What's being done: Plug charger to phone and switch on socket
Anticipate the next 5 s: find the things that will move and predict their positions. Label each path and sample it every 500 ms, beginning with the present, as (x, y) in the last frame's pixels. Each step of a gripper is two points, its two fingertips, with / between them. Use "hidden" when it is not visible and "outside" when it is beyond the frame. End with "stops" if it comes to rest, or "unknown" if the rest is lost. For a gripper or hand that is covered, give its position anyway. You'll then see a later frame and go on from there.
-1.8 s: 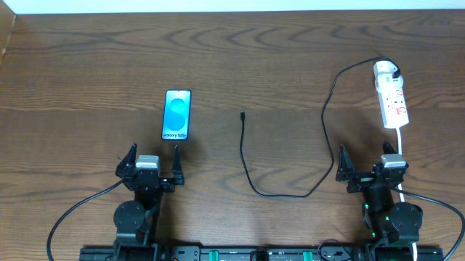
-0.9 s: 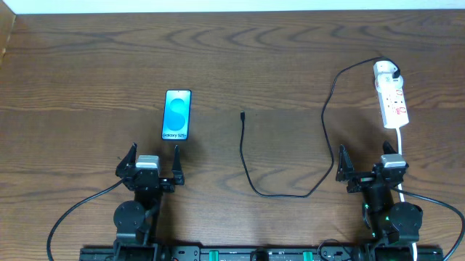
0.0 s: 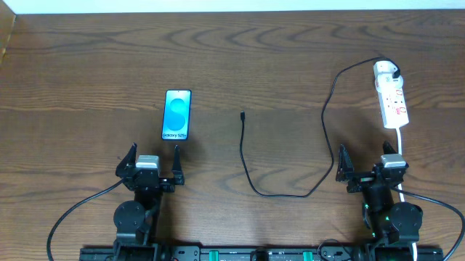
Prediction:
robot's left gripper: (133, 151)/(176, 156) (133, 151)/(176, 156) (133, 151)/(176, 156) (133, 151)/(176, 156) (133, 151)/(176, 156) (134, 151)/(176, 156) (135, 149)/(177, 154) (138, 145)/(180, 151) (137, 134)/(181, 142) (152, 117)/(192, 128) (158, 95)/(196, 105)

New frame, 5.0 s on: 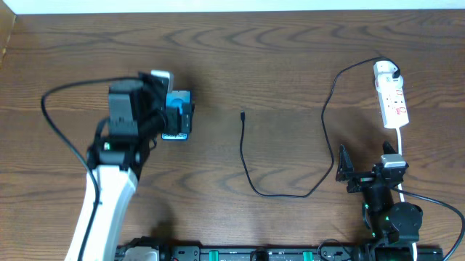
robot's left gripper: (158, 95)/(196, 105) (163, 78)/(199, 85) (165, 81)/(201, 87) (164, 72)/(201, 78) (166, 78)/(201, 84) (168, 103)/(200, 105) (164, 107)/(196, 107) (164, 111)/(196, 111) (165, 112)/(196, 113) (165, 114)/(196, 115) (168, 114)/(190, 115)

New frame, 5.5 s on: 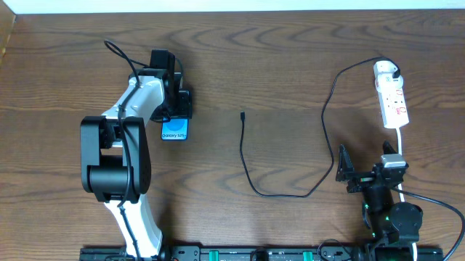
blue-screen Galaxy phone: (175, 115) (174, 104) (190, 109) (202, 107) (214, 106) (218, 106) (221, 107) (223, 107) (223, 105) stops
robot's left gripper: (168, 114)/(190, 115) (166, 101)/(190, 101) (184, 108)/(206, 106) (198, 110)/(217, 103) (211, 110)/(227, 99) (216, 113)/(229, 96) (221, 115)/(232, 93) (223, 116)/(231, 91) (224, 117)/(230, 91) stops

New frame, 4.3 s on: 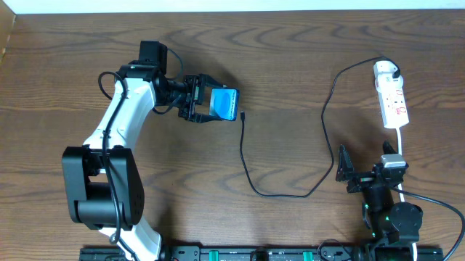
blue-screen Galaxy phone: (224, 104) (224, 103) (225, 103) (225, 102) (225, 101) (225, 96) (223, 96) (222, 97) (227, 97) (234, 96) (234, 96)
robot's left gripper: (226, 117)/(231, 90) (227, 117)/(231, 90) (227, 117)/(231, 90) (227, 117)/(231, 90) (227, 117)/(231, 90) (227, 109)/(231, 82) (225, 109)/(229, 82) (223, 108)/(227, 82) (234, 106)/(242, 82) stops
robot's right gripper: (342, 147)/(382, 143) (342, 147)/(382, 143) (342, 147)/(382, 143) (342, 147)/(382, 143) (342, 147)/(382, 143) (342, 147)/(382, 143) (342, 147)/(382, 143) (342, 146)/(382, 142) (331, 150)/(368, 141) (318, 114)/(351, 101) (306, 94)/(331, 86)

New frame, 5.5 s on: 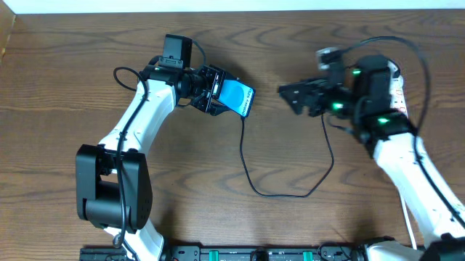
blue-screen Galaxy phone: (234, 96) (234, 96) (234, 96) (234, 96) (234, 96) (238, 93) (250, 82) (255, 67) (251, 58) (245, 54) (242, 52)
robot's left gripper: (236, 104)/(244, 80) (236, 104)/(244, 80) (236, 104)/(244, 80) (236, 104)/(244, 80) (236, 104)/(244, 80) (236, 104)/(245, 80) (237, 98)/(246, 75) (239, 78)/(250, 57) (245, 48)/(251, 31) (245, 39)/(248, 31) (248, 38)/(249, 34)
robot's right gripper: (278, 89)/(298, 84) (248, 94)/(265, 93) (233, 97)/(244, 96) (233, 96)/(239, 96) (236, 96)/(236, 96) (238, 95)/(238, 95) (254, 84)/(254, 84) (260, 68)/(260, 69) (246, 61)/(246, 61) (246, 57)/(246, 57) (243, 56)/(243, 56)

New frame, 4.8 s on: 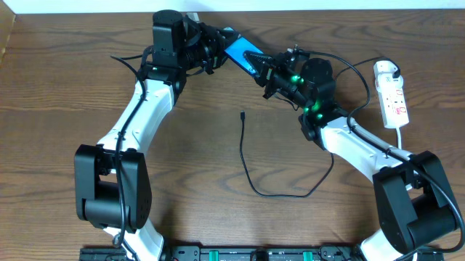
blue-screen Galaxy phone: (243, 52) (241, 52) (240, 52) (211, 53) (184, 55) (179, 55) stops
robot's left gripper: (246, 38)/(248, 32) (248, 37)/(248, 36) (249, 37)/(249, 36) (210, 36)/(210, 35) (186, 40)/(186, 40) stops
robot's right gripper: (244, 55)/(244, 56) (243, 55)/(243, 55) (238, 51)/(234, 69) (247, 62)/(256, 84) (255, 112)/(273, 121) (258, 98)/(280, 101) (239, 116)/(251, 116) (239, 118)/(249, 119) (239, 120)/(249, 120) (241, 120)/(246, 120) (242, 123)/(247, 123)

